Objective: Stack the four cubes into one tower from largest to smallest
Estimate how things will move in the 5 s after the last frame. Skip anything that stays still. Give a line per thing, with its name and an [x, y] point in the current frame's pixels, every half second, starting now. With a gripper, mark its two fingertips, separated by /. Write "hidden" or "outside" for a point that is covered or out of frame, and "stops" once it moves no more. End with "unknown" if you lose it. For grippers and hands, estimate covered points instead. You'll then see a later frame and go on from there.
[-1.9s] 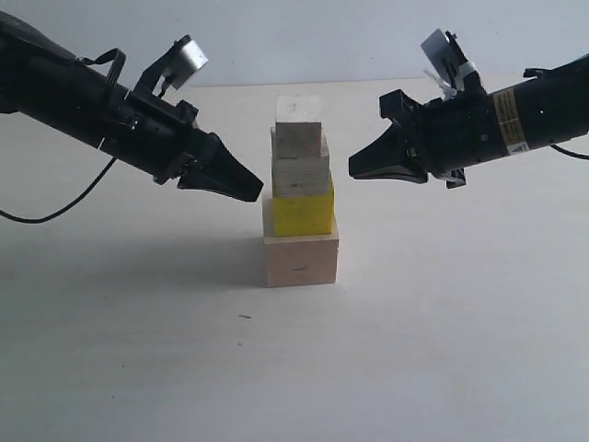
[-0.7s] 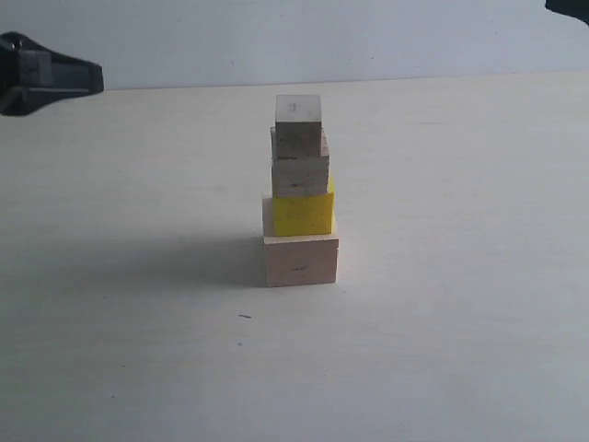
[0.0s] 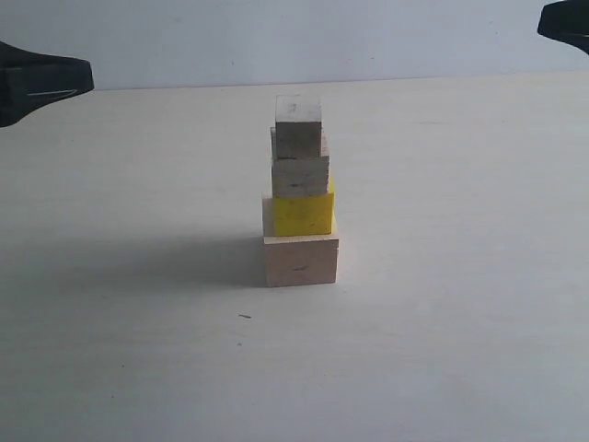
robot's left gripper: [93, 69]/[94, 69] [70, 42]/[71, 42] outside outside outside outside outside outside stops
robot's right gripper: [536, 14]/[536, 14] [536, 15]/[536, 15] [536, 15]/[536, 15] [536, 15]/[536, 15] [536, 15]/[536, 15] [536, 15]/[536, 15] [536, 15]/[536, 15] [536, 15]/[536, 15] [536, 15]/[536, 15] [536, 15]/[536, 15] outside

